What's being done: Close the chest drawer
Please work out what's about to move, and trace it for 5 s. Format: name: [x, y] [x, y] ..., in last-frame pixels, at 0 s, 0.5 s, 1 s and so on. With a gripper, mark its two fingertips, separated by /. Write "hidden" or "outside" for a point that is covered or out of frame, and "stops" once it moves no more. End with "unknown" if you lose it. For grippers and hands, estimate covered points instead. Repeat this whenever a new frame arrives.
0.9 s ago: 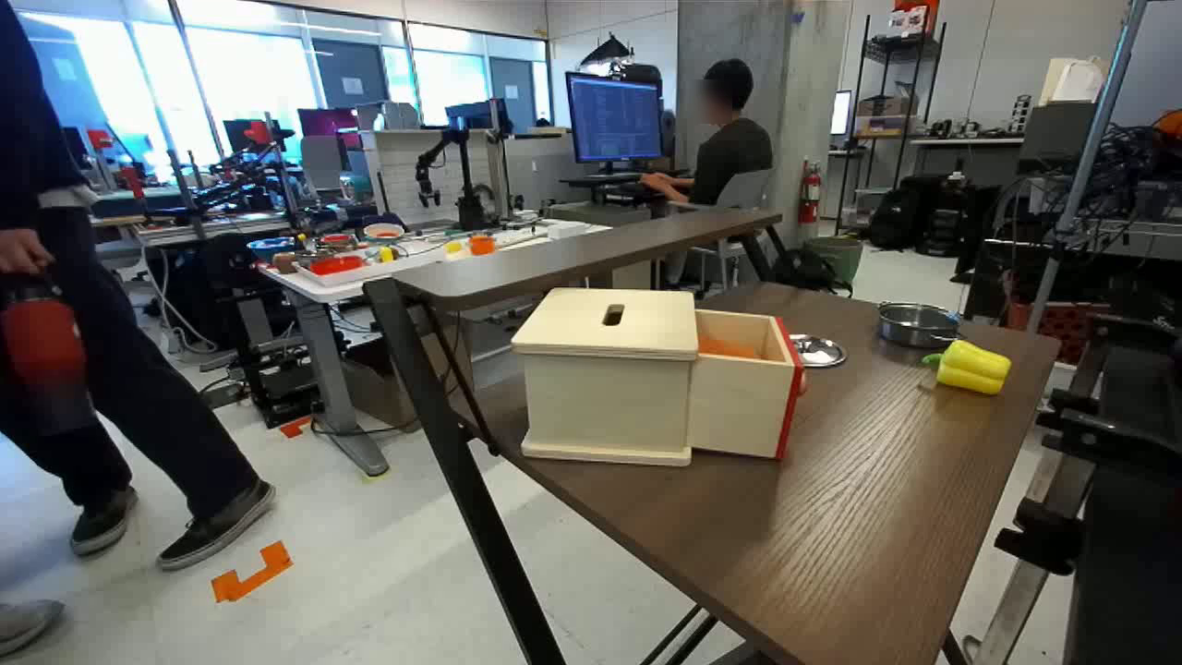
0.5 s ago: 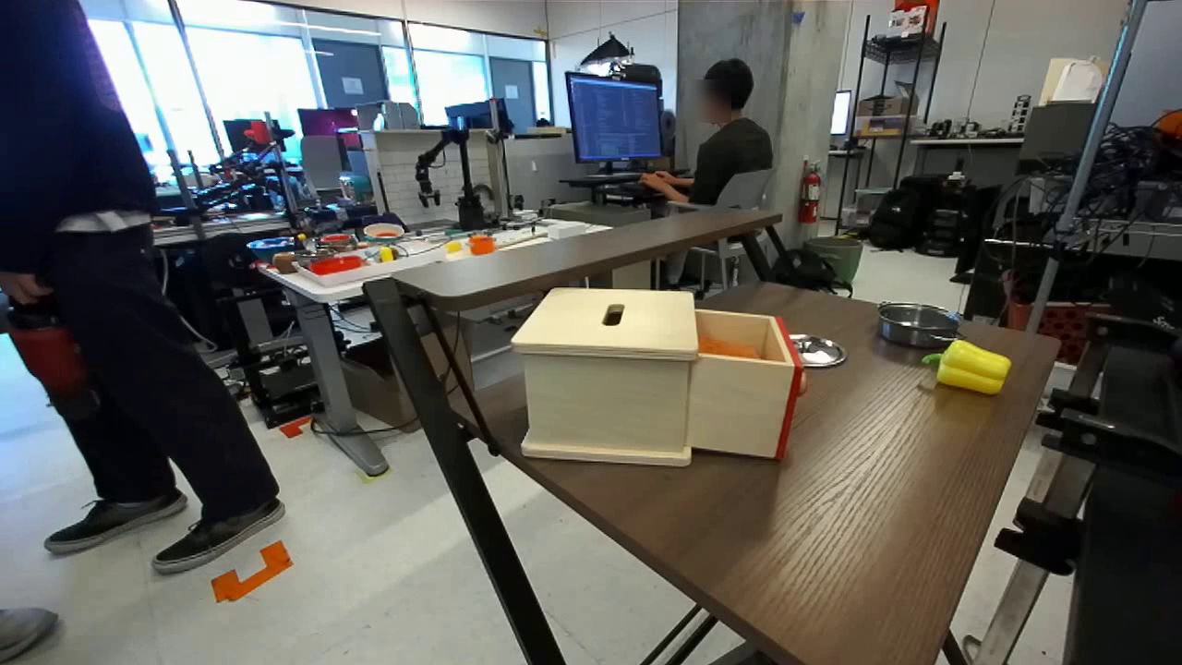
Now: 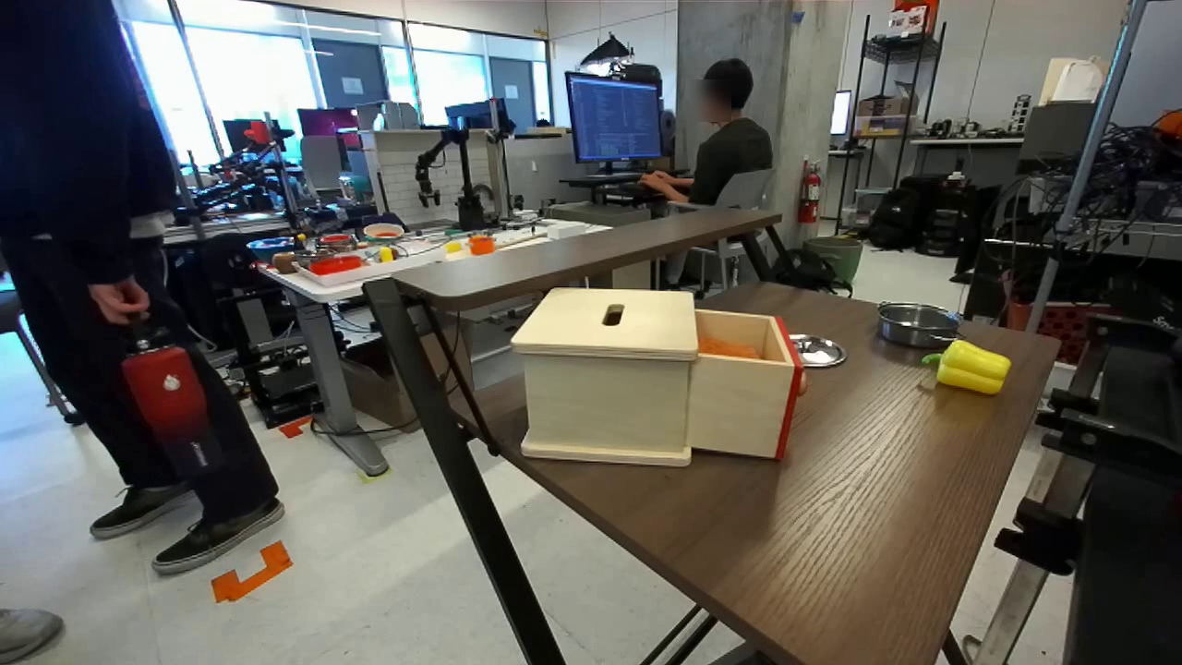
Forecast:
wooden drawer with red front: [728, 382] [728, 382] [728, 382] [728, 382] [728, 382] [728, 382] [728, 382] [726, 382] [713, 381] [678, 377] [633, 373]
gripper: outside [979, 49]/[965, 31] [861, 209]/[856, 226] [827, 296]/[845, 324] [838, 323]/[863, 352] [844, 332]/[874, 367] [828, 343]/[851, 381] [806, 345]/[819, 387] [790, 342]/[800, 384] [758, 344]/[757, 386] [719, 353]/[708, 395]

